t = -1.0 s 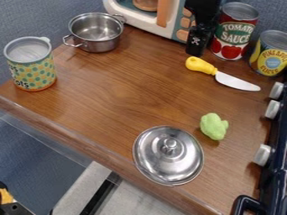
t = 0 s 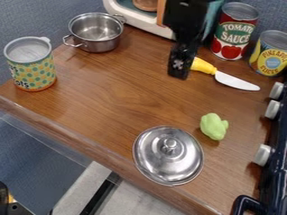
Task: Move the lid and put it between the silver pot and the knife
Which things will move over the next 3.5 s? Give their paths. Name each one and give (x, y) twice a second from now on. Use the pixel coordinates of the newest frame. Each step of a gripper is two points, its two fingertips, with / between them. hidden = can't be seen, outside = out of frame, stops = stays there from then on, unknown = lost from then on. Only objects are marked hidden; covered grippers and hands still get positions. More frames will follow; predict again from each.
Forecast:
silver pot lid: (168, 155) (168, 155) (168, 155) (164, 150) (160, 145) (155, 130) (150, 77) (147, 58)
black robot gripper: (177, 78)/(184, 69) (171, 133)/(178, 122) (166, 157)/(174, 143) (161, 154)/(169, 140) (156, 151)/(164, 137) (151, 137)/(159, 123) (148, 78)/(154, 67) (147, 57)/(151, 48)

